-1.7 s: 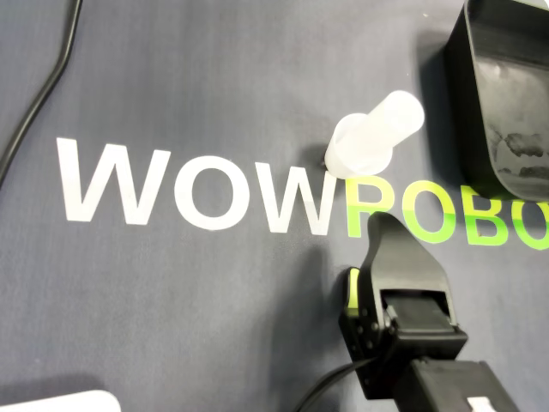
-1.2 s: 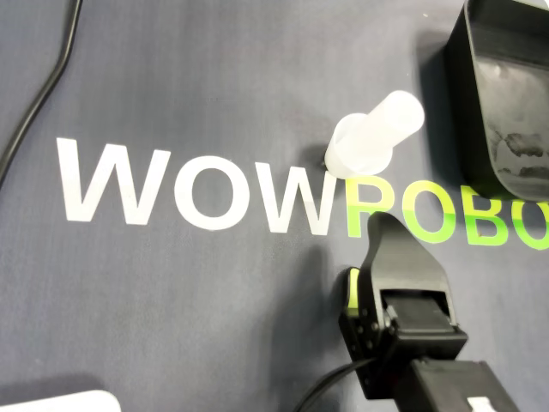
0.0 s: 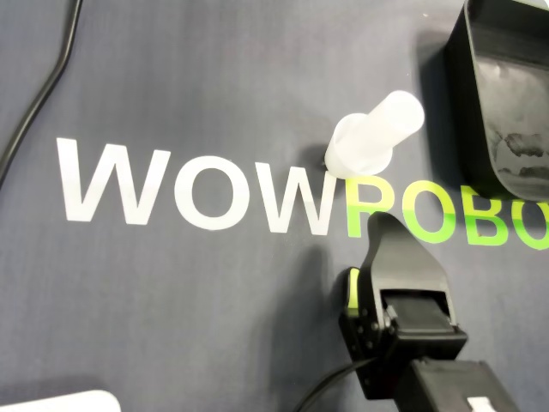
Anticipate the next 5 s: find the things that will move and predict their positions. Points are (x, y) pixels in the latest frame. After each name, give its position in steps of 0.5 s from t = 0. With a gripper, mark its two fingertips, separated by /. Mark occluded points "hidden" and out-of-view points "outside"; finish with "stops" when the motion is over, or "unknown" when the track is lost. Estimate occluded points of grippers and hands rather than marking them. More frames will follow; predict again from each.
gripper: (351, 242)/(343, 273) (351, 242)/(343, 273) (351, 242)/(343, 273) (351, 242)/(343, 273) (351, 242)/(343, 273) (351, 242)/(343, 273) (351, 242)/(343, 273) (356, 239)/(348, 271) (374, 190)/(371, 223) (395, 159)/(427, 179) (385, 125)/(431, 132)

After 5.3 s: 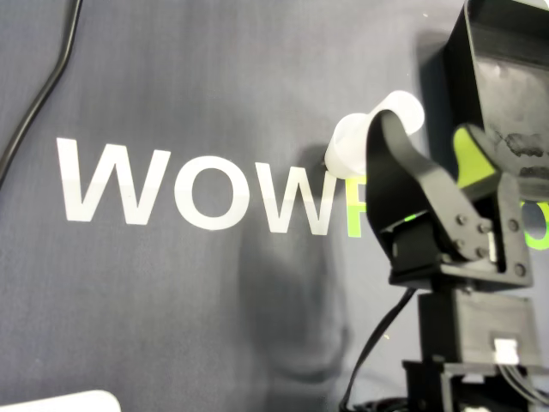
translucent white tube: (379, 131) (379, 131) (379, 131) (379, 131) (379, 131) (379, 131) (384, 133) (391, 132) (389, 130) (433, 88) (534, 36)
gripper: (375, 121)/(421, 127) (369, 102)/(412, 108) (357, 97)/(398, 103) (350, 89)/(390, 95) (334, 95)/(370, 99) (343, 98)/(373, 102) (356, 102)/(372, 104) (366, 99)/(372, 99) (361, 96)/(368, 97) (415, 32)/(422, 34) outside

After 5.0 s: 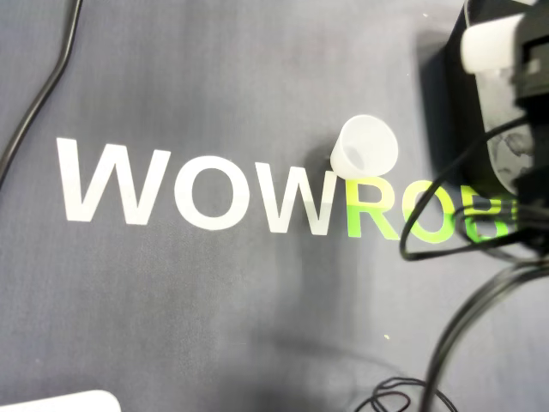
translucent white tube: (534, 36) hidden hidden hidden hidden hidden (520, 19) (457, 56) (412, 85) (394, 99) (379, 114)
gripper: outside outside outside outside outside outside outside (403, 29)/(411, 29) (371, 56)/(378, 56) (361, 71)/(368, 71) (347, 89)/(362, 89)

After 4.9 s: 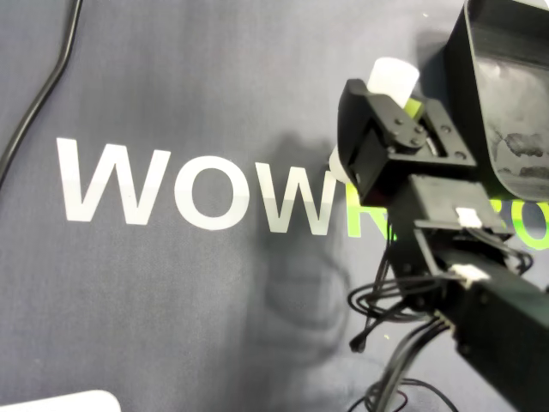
translucent white tube: (379, 110) (381, 131) (384, 135) stops
gripper: (347, 90)/(361, 90) (345, 92)/(362, 92) (394, 21)/(425, 24) outside/(494, 2) (402, 133)/(393, 162) (353, 207)/(349, 237) (346, 241)/(342, 271) (361, 242)/(353, 272) stops

